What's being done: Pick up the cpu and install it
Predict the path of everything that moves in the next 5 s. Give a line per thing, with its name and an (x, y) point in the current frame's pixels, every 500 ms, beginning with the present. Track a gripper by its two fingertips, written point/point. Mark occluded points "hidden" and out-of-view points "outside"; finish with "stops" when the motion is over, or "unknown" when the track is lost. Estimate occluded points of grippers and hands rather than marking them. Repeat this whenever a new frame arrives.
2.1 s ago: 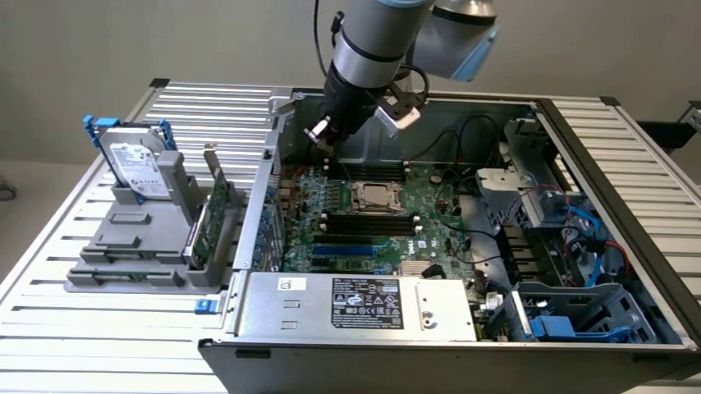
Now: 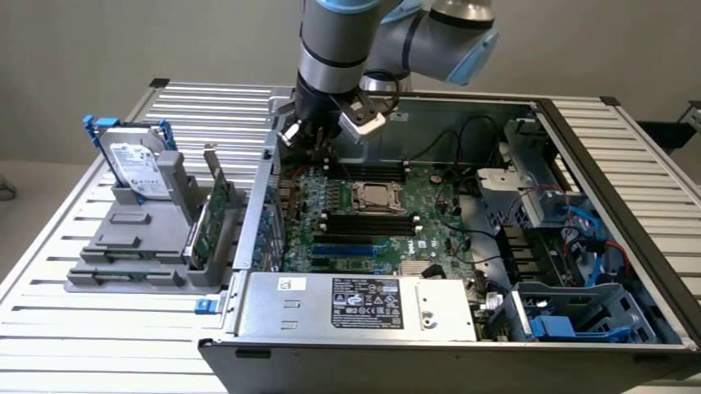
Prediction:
gripper: (312, 156)/(312, 156) (313, 153)/(313, 153) (315, 152)/(315, 152) (316, 152)/(317, 152) (317, 151)/(318, 151) (320, 151)/(320, 151) (321, 150)/(321, 150) (324, 150)/(324, 150) (326, 150)/(326, 150) stops

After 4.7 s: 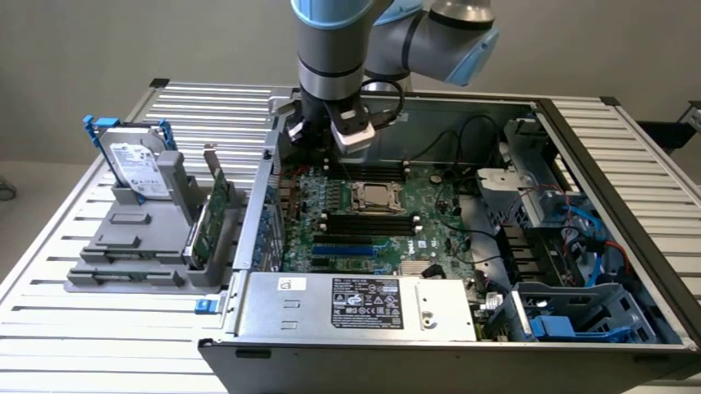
gripper: (329, 153)/(329, 153) (330, 155)/(330, 155) (331, 156)/(331, 156) (332, 156)/(332, 156) (333, 155)/(333, 154) (336, 152)/(336, 152) (340, 150)/(341, 149) (345, 147)/(345, 147) (349, 148)/(349, 148) (353, 149)/(353, 149) (355, 150)/(355, 150)

